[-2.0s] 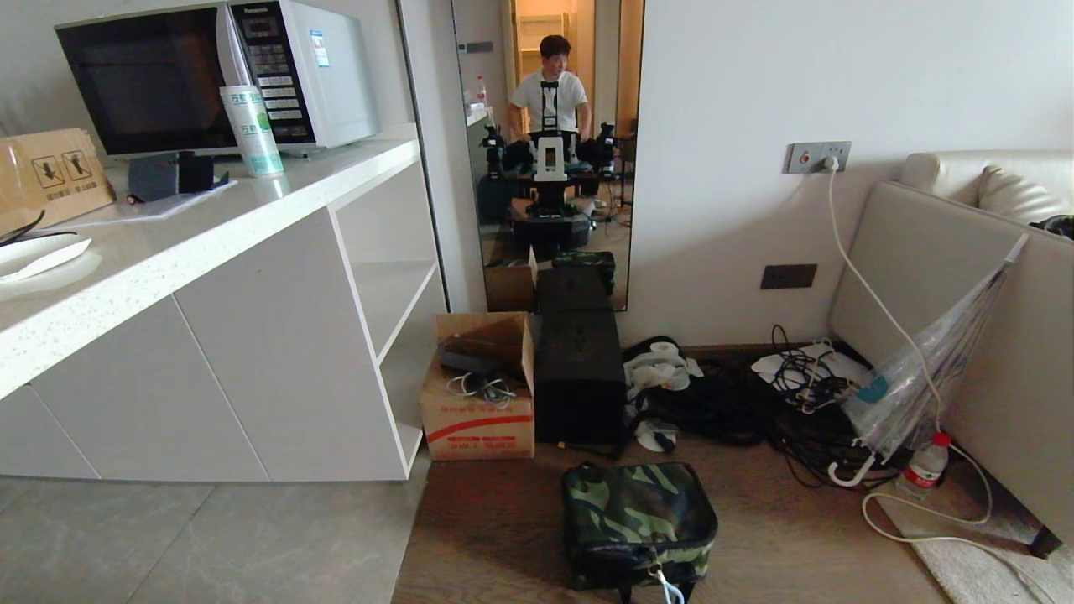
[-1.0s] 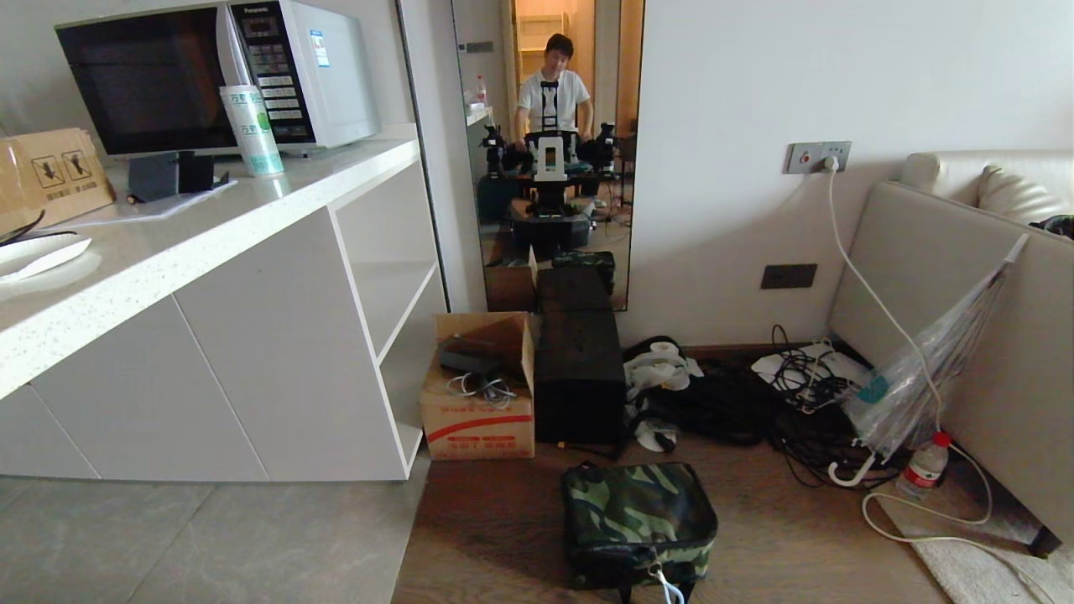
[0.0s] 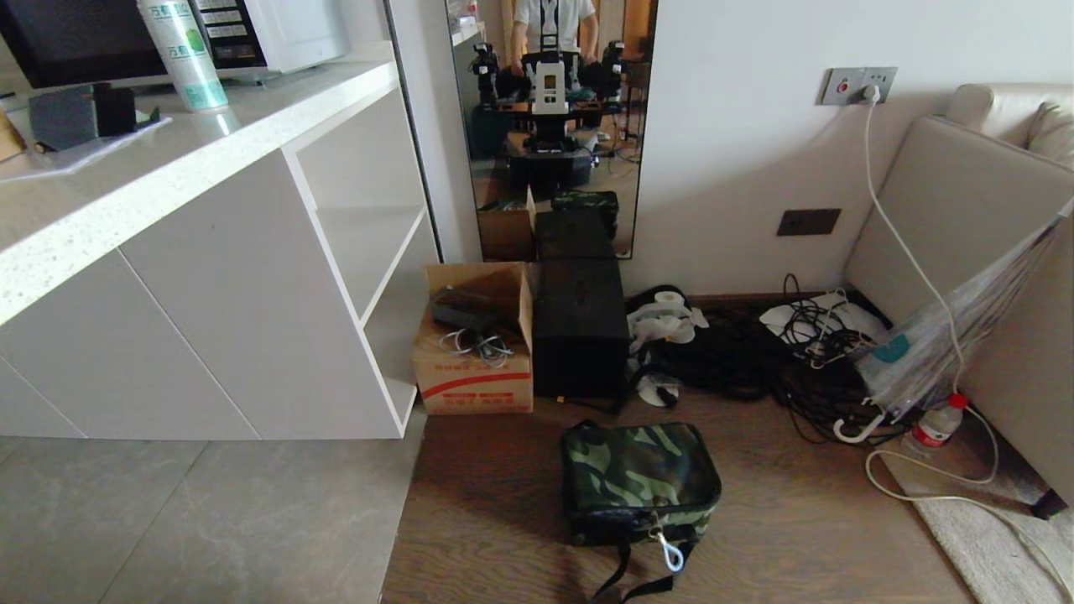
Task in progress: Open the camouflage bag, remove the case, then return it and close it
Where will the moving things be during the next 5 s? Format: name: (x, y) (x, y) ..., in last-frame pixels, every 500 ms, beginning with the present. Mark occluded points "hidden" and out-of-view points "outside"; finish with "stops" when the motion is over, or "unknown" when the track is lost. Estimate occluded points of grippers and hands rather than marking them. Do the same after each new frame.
camouflage bag: (639, 485) (642, 460) (644, 435) (648, 410) (653, 388) (659, 363) (667, 342) (676, 324) stops
robot's right gripper: outside outside outside outside outside outside outside outside outside outside (944, 493)

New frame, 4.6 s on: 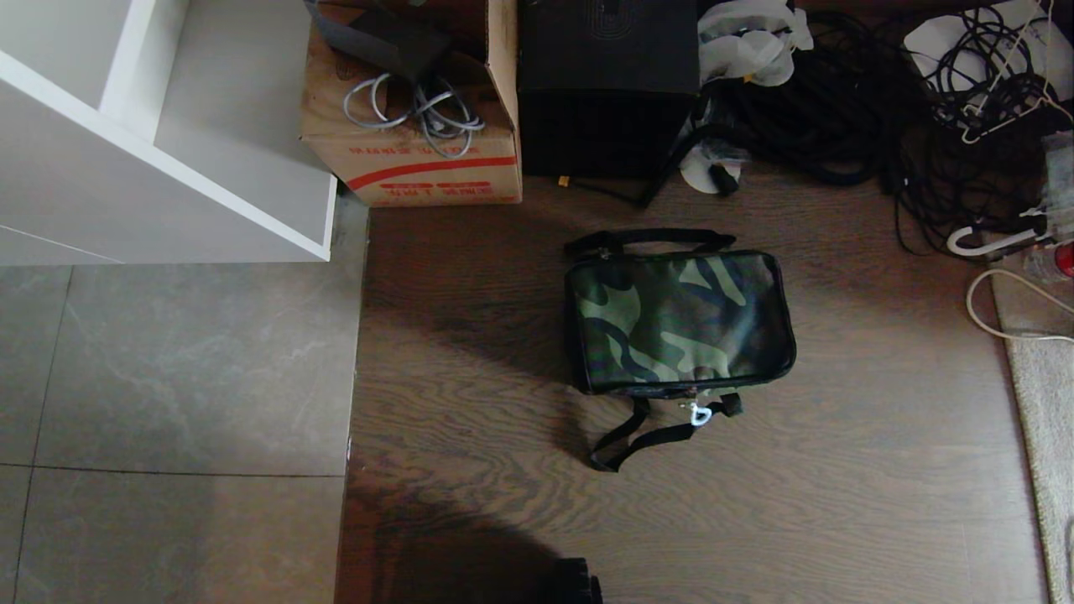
robot's right gripper: outside (902, 479) (770, 423) (713, 433) (701, 423) (688, 417) (676, 415) (678, 415) (678, 415) (695, 430) (695, 422)

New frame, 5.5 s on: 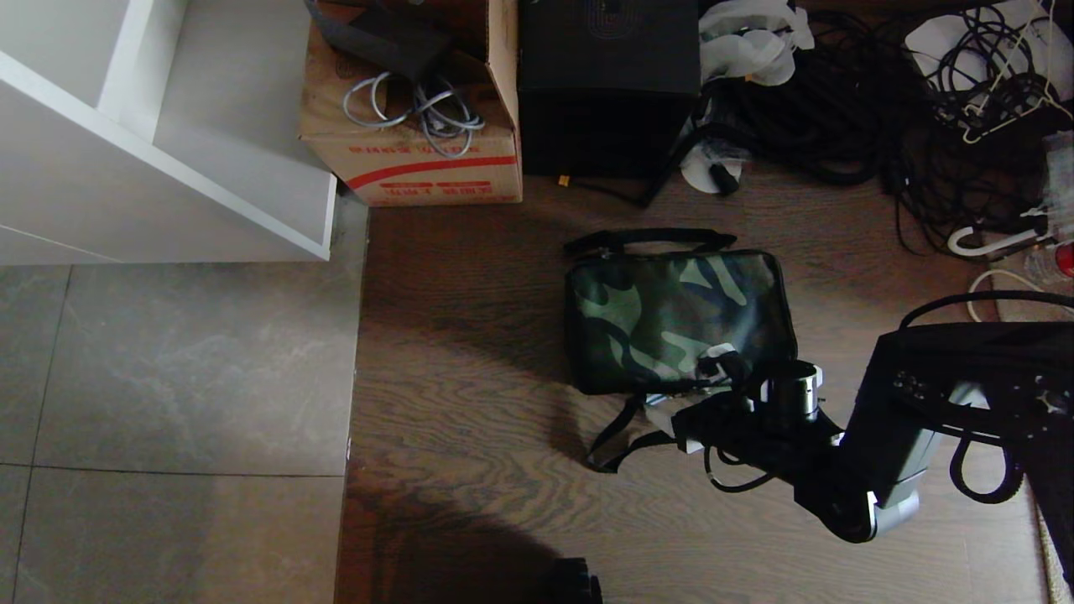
robot's right gripper: (670, 409) (677, 402) (676, 398) (674, 399) (681, 418) (714, 415) (736, 407) (773, 413) (792, 406) (821, 395) (833, 375)

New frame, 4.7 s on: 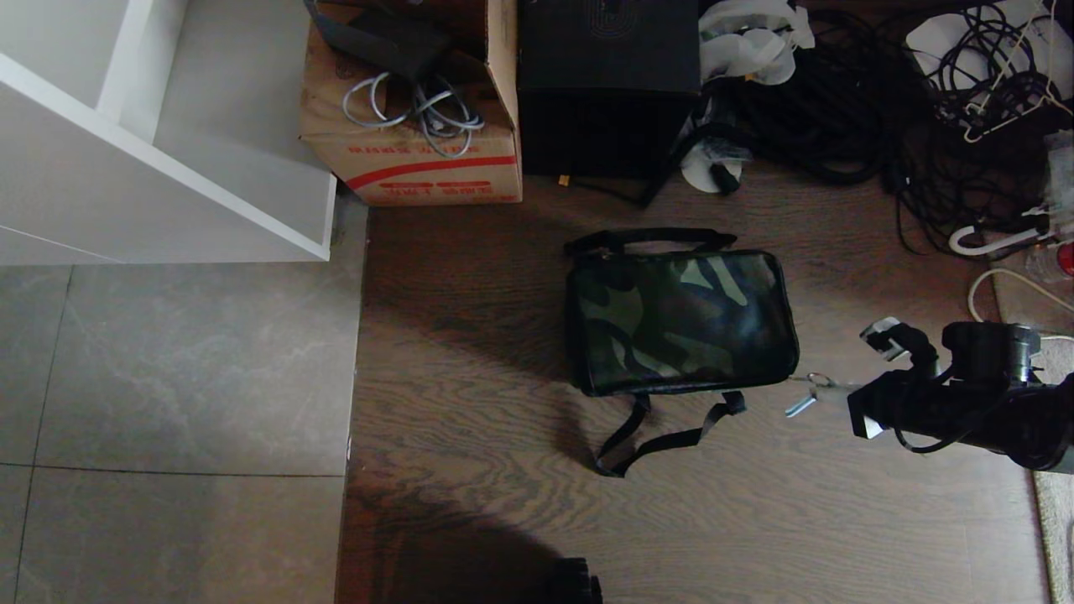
robot's right gripper: (830, 394) (834, 364) (832, 334) (802, 310) (800, 286) (801, 259) (794, 235) (789, 239) (814, 273) (824, 304) (795, 340)

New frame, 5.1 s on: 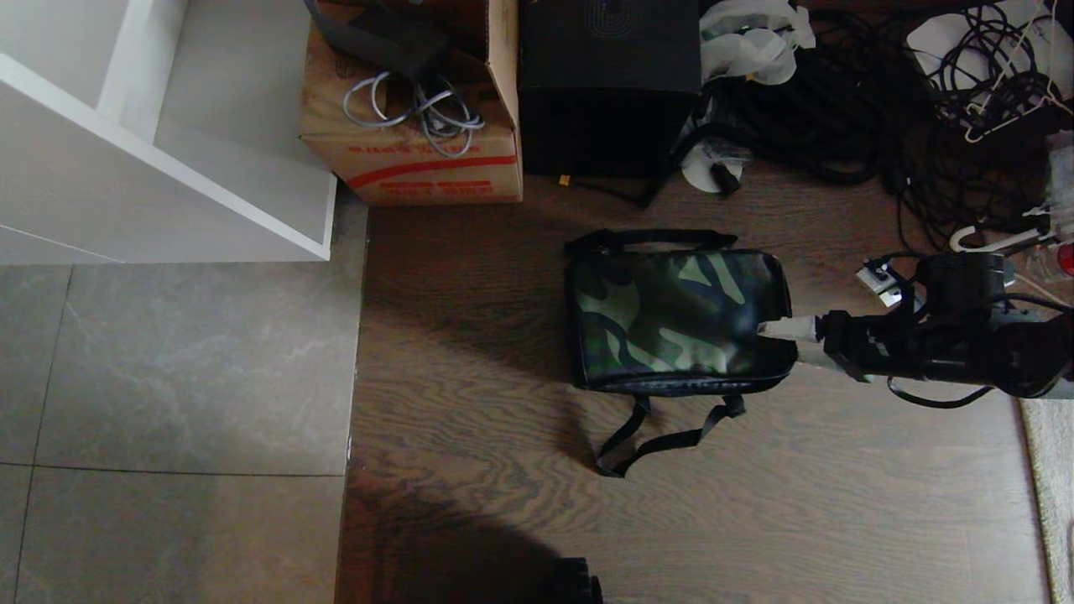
camouflage bag: (678, 320) (676, 320) (676, 320) (675, 319) (675, 314) (676, 311) (678, 309) (678, 291) (678, 292) stops
robot's right gripper: (792, 342) (778, 352) (768, 356) (765, 340) (766, 334) (775, 291) (787, 230) (800, 185) (814, 153) (836, 161) (838, 283)

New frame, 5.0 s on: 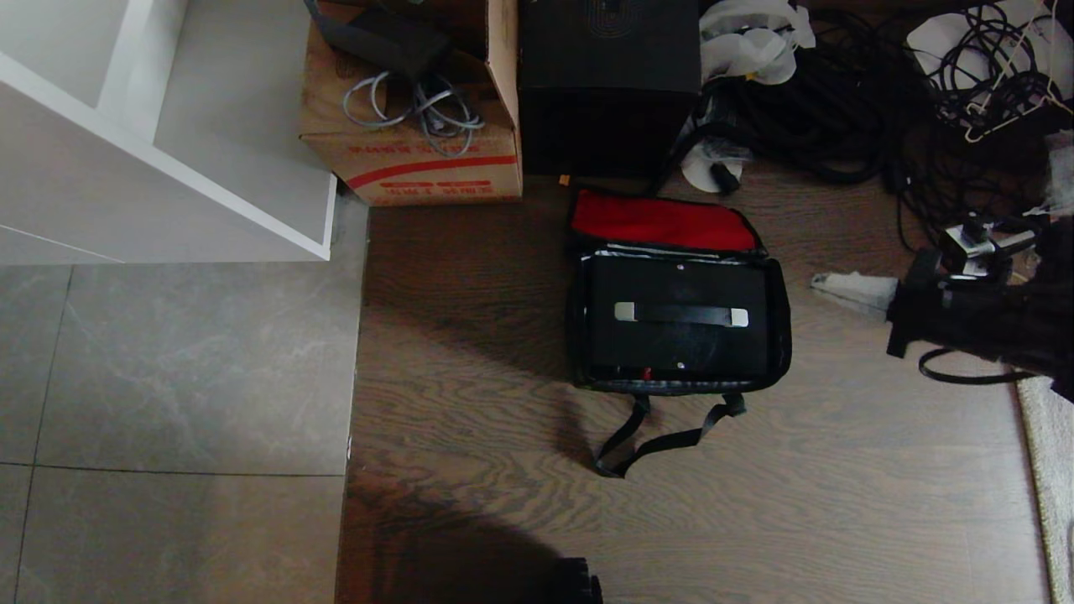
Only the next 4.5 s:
camouflage bag: (678, 300) (678, 300) (678, 300) (678, 300) (678, 300) (677, 302) (672, 312) (667, 321) (662, 337) (654, 359)
robot's right gripper: (838, 283) (913, 438) outside outside outside stops

